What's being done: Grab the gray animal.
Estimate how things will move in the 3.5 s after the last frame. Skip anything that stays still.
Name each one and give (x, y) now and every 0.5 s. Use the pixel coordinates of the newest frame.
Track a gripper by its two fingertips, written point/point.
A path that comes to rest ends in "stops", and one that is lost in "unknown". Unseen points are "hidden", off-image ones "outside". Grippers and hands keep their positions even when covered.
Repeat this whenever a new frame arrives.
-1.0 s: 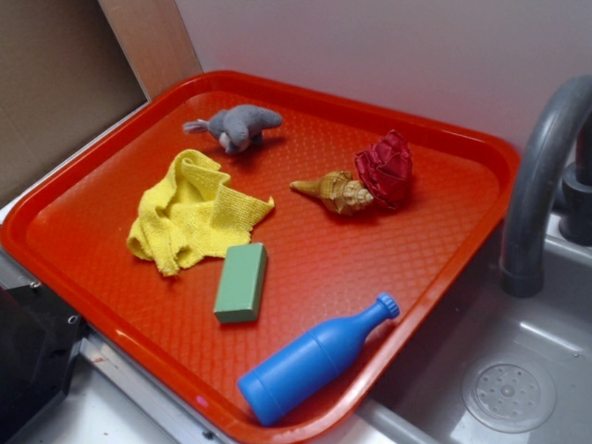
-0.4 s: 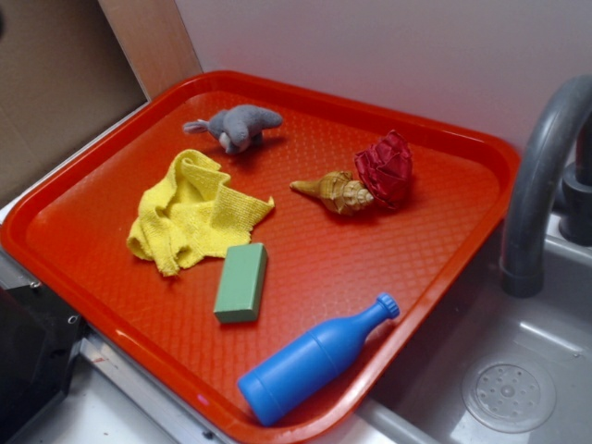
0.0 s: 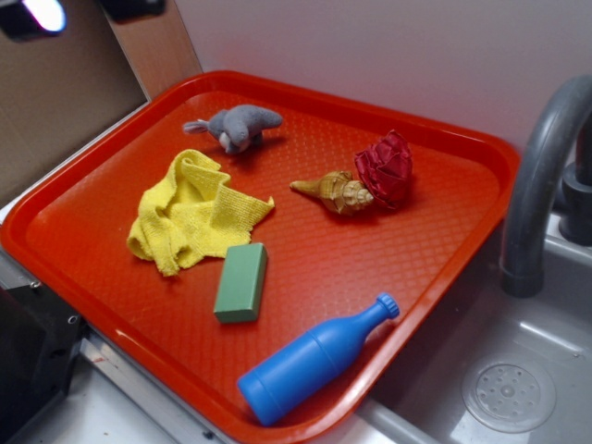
gray plush animal: (237, 126) (237, 126) (237, 126) (240, 119) (217, 88) (194, 59) hidden hidden
robot's right gripper: (65, 27)/(143, 13) (166, 53)/(240, 35) (196, 90)/(262, 75) (229, 149)/(285, 135) (233, 129)/(260, 123) (187, 40)/(205, 38) (171, 16)/(188, 15) outside

